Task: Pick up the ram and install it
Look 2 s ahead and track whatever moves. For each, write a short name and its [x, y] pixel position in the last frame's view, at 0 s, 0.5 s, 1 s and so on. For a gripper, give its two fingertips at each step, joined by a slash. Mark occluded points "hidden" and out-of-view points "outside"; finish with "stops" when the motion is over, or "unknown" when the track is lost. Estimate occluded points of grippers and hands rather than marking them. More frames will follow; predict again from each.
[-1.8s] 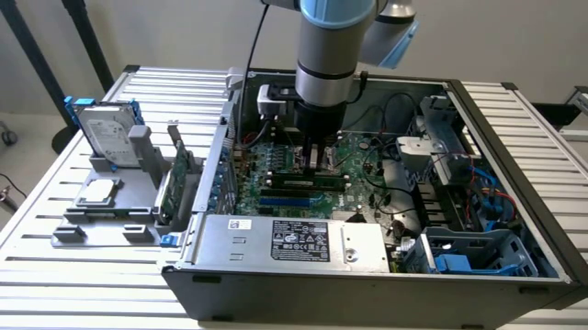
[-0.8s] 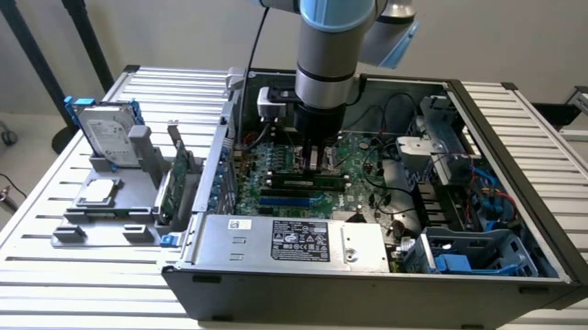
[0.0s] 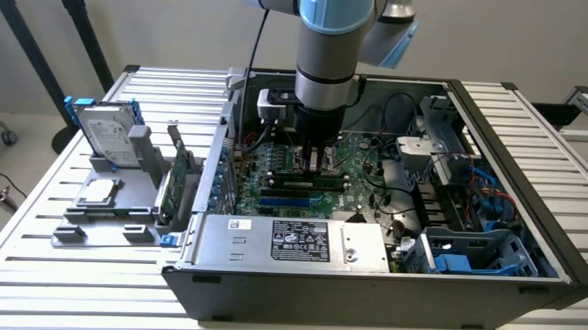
gripper: [308, 179]/[308, 179] [308, 175]/[308, 175] [309, 168]/[309, 168] stops

